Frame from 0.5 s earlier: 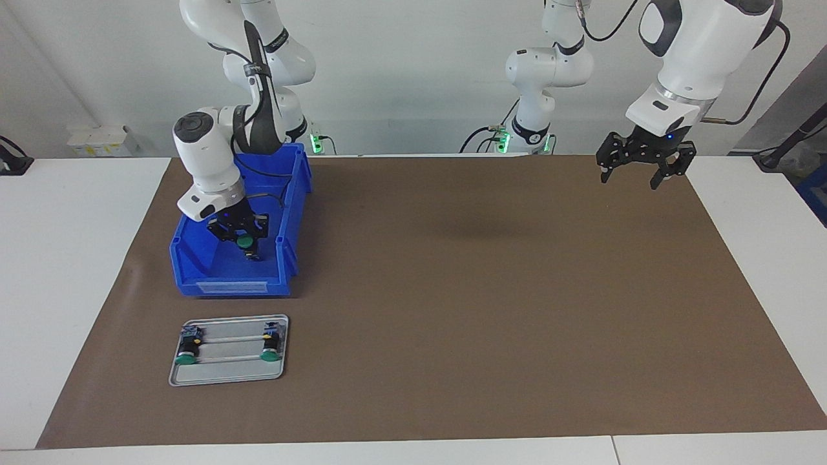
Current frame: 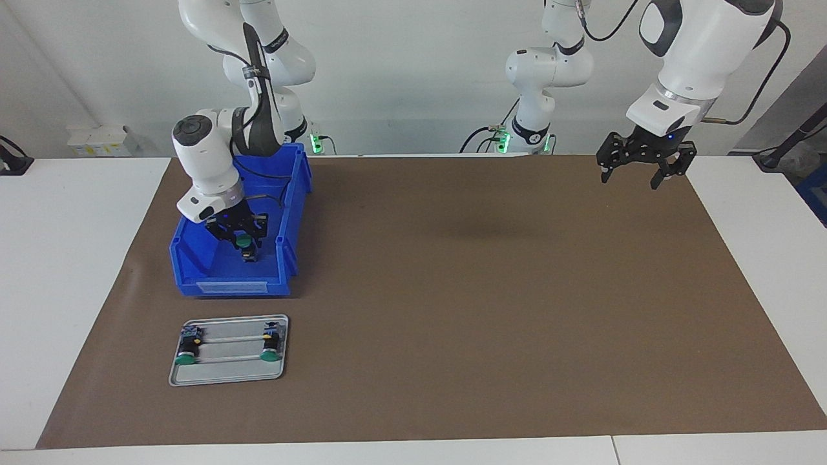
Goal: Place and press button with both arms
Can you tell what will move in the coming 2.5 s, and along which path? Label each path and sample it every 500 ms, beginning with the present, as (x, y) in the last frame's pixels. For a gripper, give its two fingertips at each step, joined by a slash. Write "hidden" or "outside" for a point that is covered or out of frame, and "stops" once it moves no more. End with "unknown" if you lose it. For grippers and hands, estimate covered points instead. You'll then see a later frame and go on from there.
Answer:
robot's right gripper: (239, 247)/(259, 246) (223, 244)/(260, 243) (205, 221)/(245, 225) (168, 173)/(214, 178) (162, 172)/(208, 176) (161, 168)/(210, 171)

